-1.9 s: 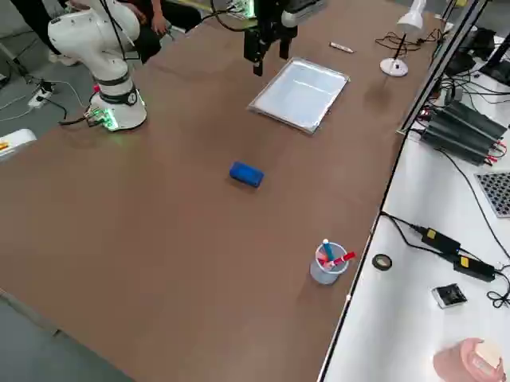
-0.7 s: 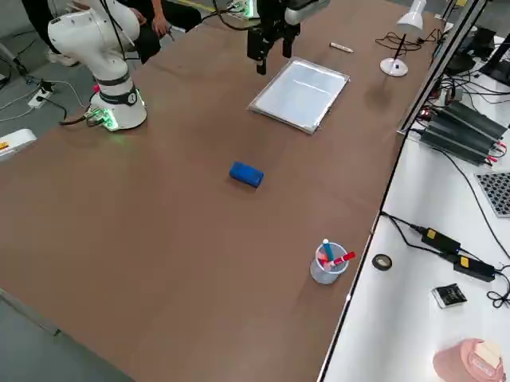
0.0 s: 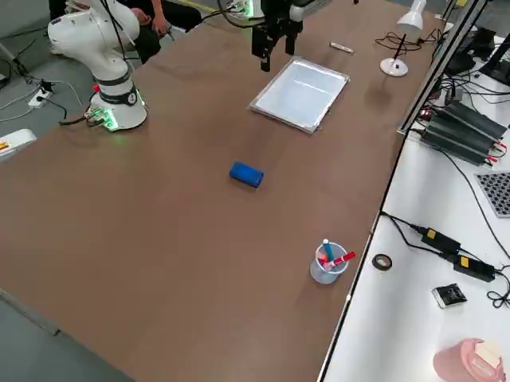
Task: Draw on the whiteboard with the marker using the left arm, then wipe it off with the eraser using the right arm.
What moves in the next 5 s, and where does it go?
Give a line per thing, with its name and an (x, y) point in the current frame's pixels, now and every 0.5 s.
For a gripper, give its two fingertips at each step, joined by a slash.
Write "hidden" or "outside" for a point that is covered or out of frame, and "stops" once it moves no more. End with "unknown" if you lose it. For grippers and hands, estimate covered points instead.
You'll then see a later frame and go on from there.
white marker: (342, 48) (342, 48) (342, 48) (342, 48) (342, 48) (342, 48) (342, 48) (341, 44) (340, 41) (339, 37) (322, 44)
right gripper: (355, 5)/(359, 0) (345, 25)/(351, 19) (340, 40)/(345, 33) (337, 46)/(342, 40) (336, 49)/(341, 42) (336, 49)/(340, 43) (336, 49)/(339, 45) (336, 45)/(338, 41) (335, 41)/(338, 37) (335, 37)/(337, 33) (319, 42)/(319, 37)

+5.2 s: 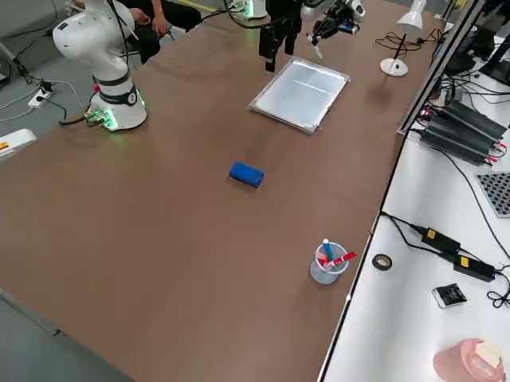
white marker: (315, 46) (307, 51) (303, 62) (300, 73) (300, 75) (300, 76) (300, 77) (302, 77) (304, 77) (305, 75) (307, 74)
right gripper: (313, 44)/(312, 38) (308, 51)/(306, 44) (304, 61)/(303, 53) (301, 71)/(300, 64) (301, 73)/(300, 66) (301, 74)/(300, 67) (302, 75)/(300, 68) (304, 75)/(302, 68) (305, 74)/(304, 67) (307, 73)/(305, 66) (309, 72)/(307, 65)

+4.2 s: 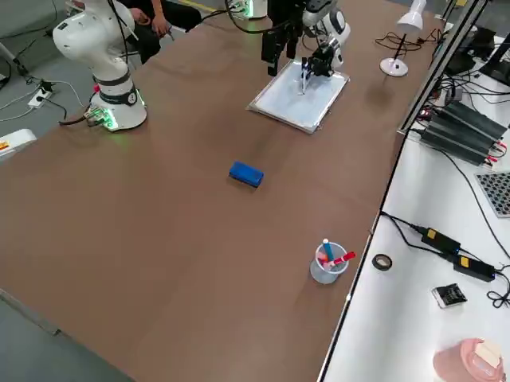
white marker: (304, 76) (306, 75) (308, 73) (311, 70) (321, 60) (330, 49) (340, 37) (350, 25) (350, 27) (349, 33) (347, 39)
left gripper: (273, 76)/(291, 59) (272, 77)/(291, 59) (272, 78)/(290, 60) (271, 79)/(289, 61) (269, 82)/(286, 65) (266, 92)/(282, 74) (262, 105)/(276, 86) (259, 118)/(270, 99) (255, 133)/(264, 113) (250, 148)/(259, 128) (246, 163)/(254, 143)
right gripper: (306, 74)/(304, 67) (308, 73)/(306, 65) (309, 71)/(308, 64) (313, 68)/(311, 61) (322, 60)/(320, 53) (330, 49)/(329, 43) (337, 37)/(338, 31) (344, 25)/(346, 20) (345, 27)/(347, 22) (343, 33)/(346, 28) (342, 39)/(345, 35)

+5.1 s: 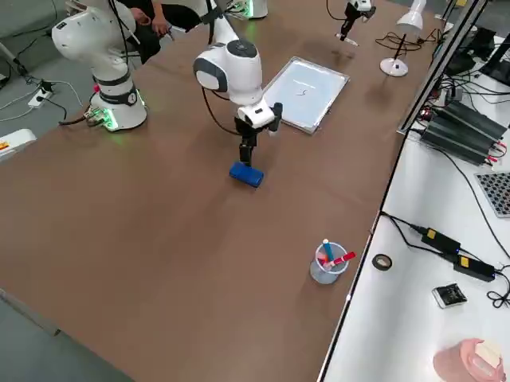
left gripper: (245, 166)/(253, 146) (243, 170)/(252, 150) (241, 173)/(252, 154) (240, 177)/(251, 158) (241, 181)/(251, 162) (241, 185)/(252, 166) (242, 185)/(252, 167) stops
right gripper: (342, 41)/(344, 36) (341, 42)/(343, 37) (339, 44)/(342, 39) (338, 46)/(341, 41) (349, 38)/(353, 31) (359, 29)/(366, 21) outside outside outside outside outside

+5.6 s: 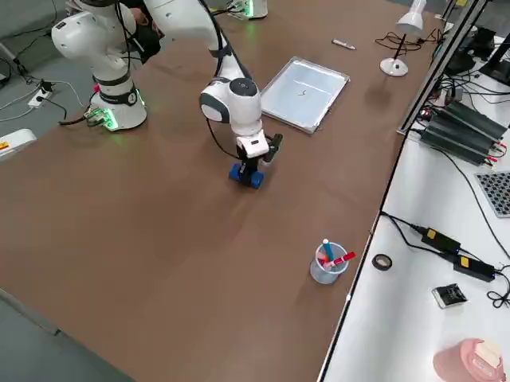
blue eraser: (246, 176) (264, 149) (281, 121) (292, 103) (294, 97) (296, 90) stops
left gripper: (245, 185)/(250, 171) (263, 156)/(268, 144) (280, 128)/(285, 117) (291, 108)/(296, 98) (293, 101)/(298, 92) (295, 95)/(300, 86) (296, 92)/(301, 83) (296, 94)/(302, 85) (296, 96)/(302, 88) (297, 96)/(302, 88) (297, 92)/(303, 84)

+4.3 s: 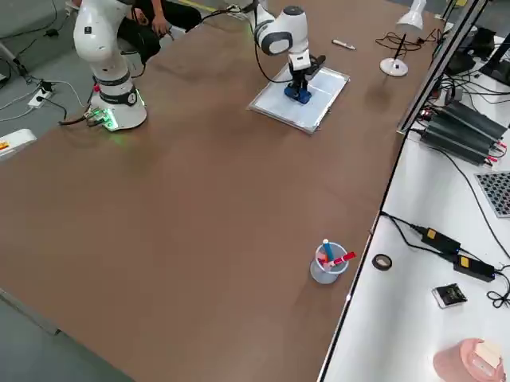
blue eraser: (298, 94) (299, 90) (300, 87) (301, 84) (302, 83) (303, 81) (302, 87) (301, 93) (298, 99) (298, 96) (299, 90)
left gripper: (296, 98)/(302, 89) (297, 93)/(303, 85) (298, 89)/(303, 81) (298, 85)/(304, 78) (300, 84)/(305, 77) (302, 84)/(307, 76) (301, 89)/(306, 81) (300, 95)/(305, 87) (297, 100)/(303, 92) (297, 97)/(303, 89) (297, 91)/(303, 83)

